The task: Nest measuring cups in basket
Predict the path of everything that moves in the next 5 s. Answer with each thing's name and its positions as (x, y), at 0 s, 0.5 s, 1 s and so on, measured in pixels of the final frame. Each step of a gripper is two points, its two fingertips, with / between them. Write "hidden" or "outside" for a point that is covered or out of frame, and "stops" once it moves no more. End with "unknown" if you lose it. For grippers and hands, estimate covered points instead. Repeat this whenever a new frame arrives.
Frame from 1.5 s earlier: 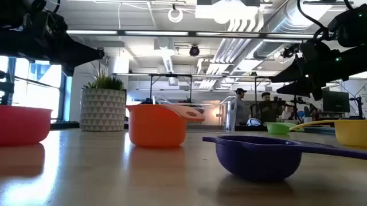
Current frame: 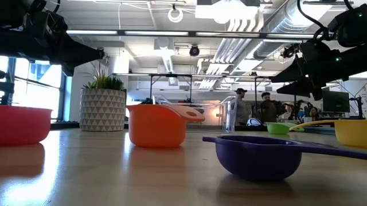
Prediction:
robot's left gripper: (101, 56)/(100, 55) (101, 56)/(100, 55) (100, 56)/(100, 55) (100, 56)/(100, 55) (101, 52)/(100, 50) (101, 53)/(101, 50) (99, 25)/(98, 21) (100, 23)/(100, 20) (94, 26)/(94, 23) (71, 42)/(71, 38) (50, 59)/(48, 56)
robot's right gripper: (271, 83)/(276, 92) (271, 83)/(276, 92) (271, 83)/(276, 92) (271, 83)/(276, 92) (271, 83)/(276, 92) (271, 83)/(276, 92) (270, 78)/(276, 91) (267, 58)/(273, 71) (269, 31)/(274, 43) (272, 28)/(278, 39) (272, 33)/(279, 44)

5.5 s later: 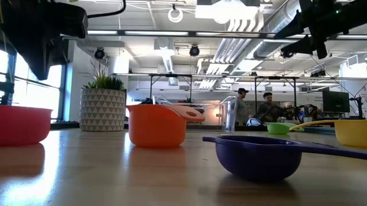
red measuring cup: (15, 125) (15, 125) (16, 125) (17, 125) (34, 118) (60, 89) (89, 65) (101, 55) (107, 57) stops
robot's left gripper: (44, 80)/(42, 78) (42, 91)/(38, 86) (40, 109)/(36, 106) (39, 122)/(34, 121) (47, 122)/(47, 122) (70, 95)/(70, 95) (94, 73)/(95, 73) (103, 62)/(103, 62) (106, 64)/(106, 64) stops
robot's right gripper: (272, 40)/(279, 51) (272, 41)/(279, 52) (273, 42)/(279, 53) (273, 42)/(279, 53) (273, 42)/(279, 53) (268, 10)/(269, 28) outside/(255, 9) (230, 16)/(237, 33) (197, 45)/(209, 62) (178, 79)/(193, 93) (174, 105)/(191, 118)

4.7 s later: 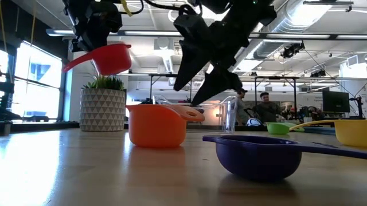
orange measuring cup: (159, 125) (161, 125) (163, 125) (171, 121) (165, 111) (174, 116) (179, 120) (178, 124) stops
robot's right gripper: (176, 92)/(192, 105) (174, 112)/(192, 123) (177, 117)/(190, 126) (181, 120)/(182, 120) (184, 117)/(184, 117) (196, 124)/(196, 124) (196, 125)/(199, 126) (190, 116)/(198, 120) (193, 90)/(199, 93) (205, 93)/(212, 96) (211, 119)/(218, 121)

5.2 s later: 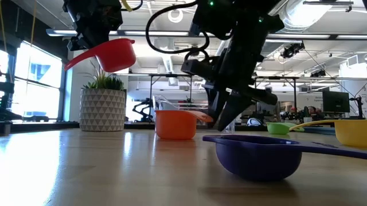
red measuring cup: (112, 55) (113, 54) (115, 52) (126, 50) (152, 60) (163, 73) (163, 83) (163, 94) (164, 99) (165, 104) (165, 111)
orange measuring cup: (178, 124) (171, 124) (166, 124) stops
robot's left gripper: (110, 62)/(110, 62) (113, 60)/(113, 60) (113, 60)/(113, 60) (118, 58)/(119, 57) (142, 68)/(143, 68) (155, 86)/(156, 86) (149, 92)/(149, 92) (147, 99)/(148, 99) (150, 103)/(151, 103) (149, 104)/(151, 102) (149, 104)/(153, 101)
robot's right gripper: (210, 128)/(218, 130) (189, 122)/(197, 126) (178, 116)/(185, 121) (212, 81)/(218, 84) (226, 63)/(231, 65) (234, 68)/(238, 70) (235, 69)/(239, 70) stops

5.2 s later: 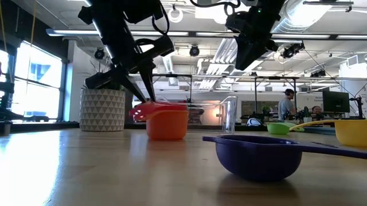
robot's left gripper: (148, 104)/(153, 102) (147, 102)/(152, 100) (129, 107)/(134, 104) (128, 110)/(133, 108) (139, 120)/(144, 118) (144, 115)/(149, 112) (146, 75)/(150, 71) (135, 41)/(137, 37) (130, 31)/(131, 26) (131, 30)/(132, 25) (133, 33)/(134, 28)
robot's right gripper: (237, 70)/(240, 71) (238, 70)/(241, 71) (239, 70)/(243, 71) (239, 70)/(243, 72) (239, 70)/(243, 72) (241, 71)/(246, 73) (251, 71)/(255, 73) (276, 62)/(283, 65) (342, 36)/(353, 41) outside outside

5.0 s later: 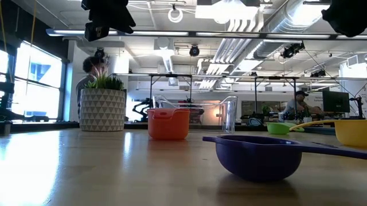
blue measuring cup: hidden hidden hidden hidden (309, 68) (228, 61) (181, 45) (164, 47) (174, 77) (177, 92) (175, 96)
robot's left gripper: (133, 33)/(134, 28) (133, 34)/(135, 30) (133, 35)/(134, 31) (121, 45)/(122, 42) (119, 47)/(120, 43) (114, 48)/(114, 44) (112, 53)/(113, 50) (116, 52)/(118, 49) stops
robot's right gripper: outside outside outside outside (281, 59)/(281, 59) (214, 53)/(214, 53) (174, 35)/(174, 35) (158, 36)/(158, 36) (166, 66)/(166, 66) (169, 80)/(169, 80) (168, 88)/(168, 88)

